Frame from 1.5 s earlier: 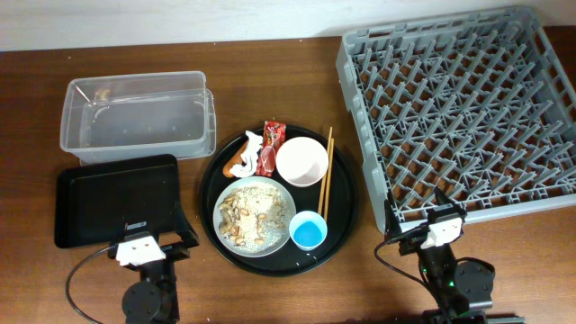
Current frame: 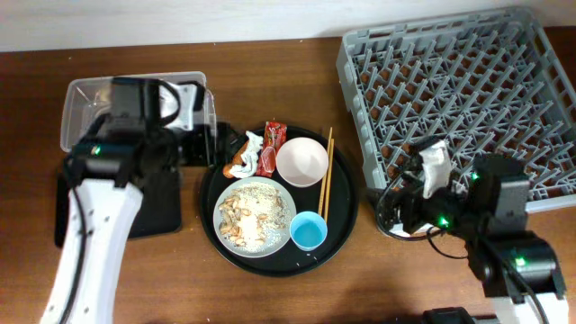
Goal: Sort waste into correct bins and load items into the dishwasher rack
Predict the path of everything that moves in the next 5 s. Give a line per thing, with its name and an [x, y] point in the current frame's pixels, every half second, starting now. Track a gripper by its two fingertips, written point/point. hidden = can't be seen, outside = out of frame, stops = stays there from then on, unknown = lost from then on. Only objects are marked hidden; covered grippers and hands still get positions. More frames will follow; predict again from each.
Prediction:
blue cup: [308, 230] [303, 187] [298, 144] [318, 135] [329, 134] [371, 147] [434, 169] [485, 188] stops
robot's left gripper: [198, 142]/[240, 140] [282, 212]/[305, 226] [299, 171]/[299, 171] [298, 139]/[298, 139] [310, 140]/[310, 140] [300, 143]/[319, 136] [298, 143]/[318, 137] [296, 144]/[317, 138] [231, 140]/[263, 138] [101, 143]/[152, 122] [101, 143]/[152, 122]
robot's right gripper: [361, 191]/[397, 170] [408, 180]/[445, 201] [403, 183]/[435, 202] [349, 160]/[356, 139] [338, 152]/[338, 134] [367, 125]/[369, 121] [473, 159]/[492, 173] [478, 168]/[503, 184] [393, 140]/[417, 141] [316, 167]/[326, 168] [322, 157]/[341, 157]

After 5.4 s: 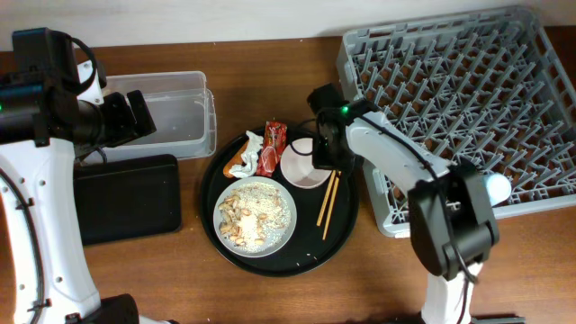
pink bowl: [305, 163] [470, 76] [453, 93] [448, 105] [439, 113] [420, 126] [411, 137] [411, 137] hidden [411, 137] [411, 137]
wooden chopstick: [332, 178] [332, 178] [332, 178] [332, 178] [332, 178] [332, 178] [332, 178] [330, 178] [361, 121] hidden hidden
wooden chopstick: [335, 190] [335, 190] [335, 190] [335, 190] [335, 190] [335, 190] [335, 190] [339, 191] [339, 192] [343, 184] [363, 144]
robot's right gripper: [331, 164]/[331, 164] [485, 92]/[485, 92] [449, 107]/[449, 107] [465, 105]/[466, 105] [446, 111]/[446, 111] [406, 131]/[443, 130] [313, 187]/[323, 188] [328, 192]/[329, 192] [383, 125]/[384, 124] [347, 154]/[366, 150] [339, 201]/[347, 202]

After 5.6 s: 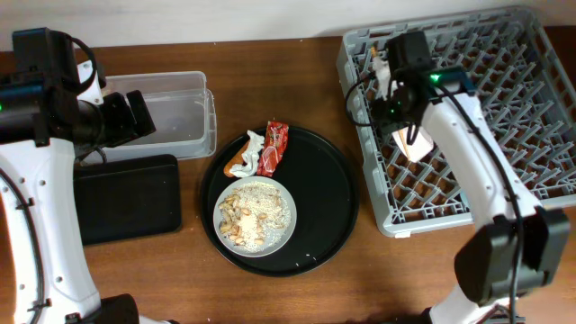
wooden chopstick: [387, 97] [381, 142] stops
crumpled white napkin: [248, 155] [248, 155] [248, 155] [247, 155] [243, 155] [222, 144] [174, 133] [136, 125] stops
red wrapper: [273, 148] [273, 148] [273, 148] [273, 148] [273, 148] [275, 149] [275, 150] [267, 149] [224, 140] [181, 131] [147, 124]
robot's left gripper: [100, 143]/[151, 122] [100, 143]/[151, 122] [99, 136]/[151, 114] [195, 127]/[240, 126] [242, 149]/[257, 150] [183, 94]/[183, 94] [234, 129]/[261, 134] [271, 153]/[288, 161] [199, 88]/[199, 88] [211, 133]/[228, 136] [231, 164]/[242, 167]
robot's right gripper: [392, 115]/[392, 115] [348, 142]/[370, 137] [399, 169]/[431, 156] [400, 206]/[457, 193] stops

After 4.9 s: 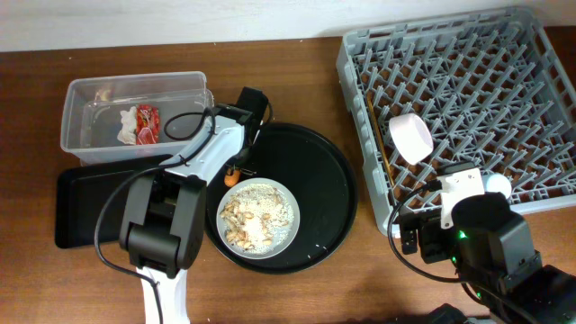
carrot: [239, 165] [209, 156] [133, 193] [133, 196] [134, 198] [134, 198] [134, 198] [134, 198] hidden [134, 198] [134, 198]
grey plate: [258, 218] [258, 218] [258, 218] [258, 218] [258, 218] [258, 218] [265, 201] [244, 164] [168, 178] [145, 174] [137, 167]
rice and peanut scraps: [256, 218] [256, 218] [256, 218] [256, 218] [256, 218] [256, 218] [262, 200] [240, 164] [167, 185] [137, 201] [135, 205]
robot's left gripper: [230, 163]/[245, 168] [215, 153]/[223, 155] [125, 202]/[131, 197] [135, 183]/[158, 168] [289, 195]/[300, 201] [304, 212]/[312, 221] [296, 223]/[298, 225] [286, 191]/[286, 191] [202, 172]/[202, 172] [166, 152]/[166, 152] [125, 173]/[125, 173]

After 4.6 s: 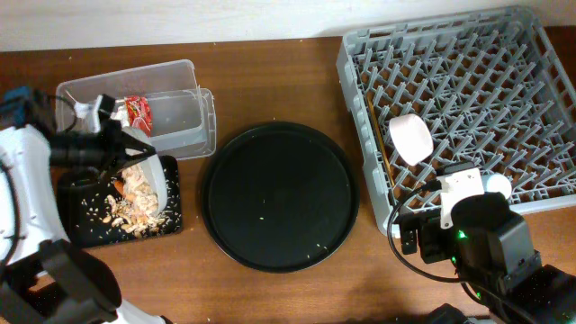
grey plate: [144, 171] [135, 166] [280, 69] [348, 77] [387, 116] stops
robot's left gripper: [156, 152]/[156, 152] [122, 169]/[122, 169] [279, 78]/[279, 78] [386, 105]/[386, 105] [265, 107]/[292, 96] [107, 135]/[171, 132] [106, 135]/[170, 132] [106, 135]/[170, 132] [88, 159]/[157, 157] [135, 202]/[191, 205] [151, 205]/[202, 210]
robot's right gripper: [400, 207]/[456, 193] [400, 207]/[456, 193] [399, 207]/[456, 193] [399, 207]/[455, 193] [399, 206]/[455, 193] [399, 207]/[455, 193] [399, 202]/[447, 200] [387, 197]/[432, 193] stops

